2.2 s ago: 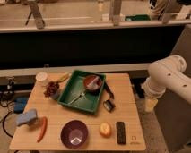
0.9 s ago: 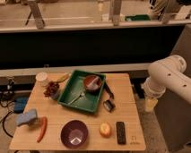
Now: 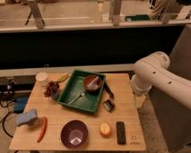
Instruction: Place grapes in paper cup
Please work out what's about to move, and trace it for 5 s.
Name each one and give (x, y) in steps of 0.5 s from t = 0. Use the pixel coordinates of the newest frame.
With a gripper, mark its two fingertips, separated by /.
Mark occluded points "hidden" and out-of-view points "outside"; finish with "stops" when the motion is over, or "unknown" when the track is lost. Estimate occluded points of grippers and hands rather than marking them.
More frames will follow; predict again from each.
robot's right gripper: (136, 106)/(128, 85) (127, 104)/(118, 83) (117, 102)/(107, 82) (109, 100)/(98, 81) (104, 98)/(92, 80) (98, 96)/(86, 78) (94, 94)/(81, 77) (89, 92)/(76, 75) (83, 90)/(70, 74) (78, 89)/(64, 74) (74, 88)/(59, 73)

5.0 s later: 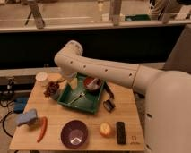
robot's right gripper: (74, 88)/(59, 73) (69, 87)/(54, 73) (76, 88)/(62, 74) (73, 87)/(60, 73) (63, 86)/(50, 73) (54, 90)/(41, 77) (55, 94)/(43, 81) (55, 94)/(46, 84) (50, 91)/(47, 88) (48, 89)/(46, 88) (47, 88)/(45, 86)

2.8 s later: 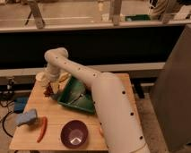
robot's right gripper: (54, 92)/(41, 80) (57, 95)/(46, 83) (52, 92)/(47, 87) (48, 89)/(47, 88) (47, 88)/(45, 87) (47, 89)/(44, 86) (48, 89)/(43, 84) (49, 89)/(43, 84) (48, 88)/(45, 84) (49, 87)/(46, 84) (49, 86)/(46, 84)

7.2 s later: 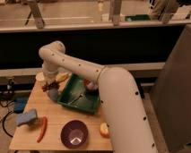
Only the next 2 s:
bunch of red grapes: (50, 86) (51, 83) (51, 80) (50, 77) (48, 74)
robot's right gripper: (48, 83)/(47, 81) (49, 80)/(47, 78) (49, 76)/(47, 75) (49, 73)/(47, 72) (46, 69)/(44, 68)

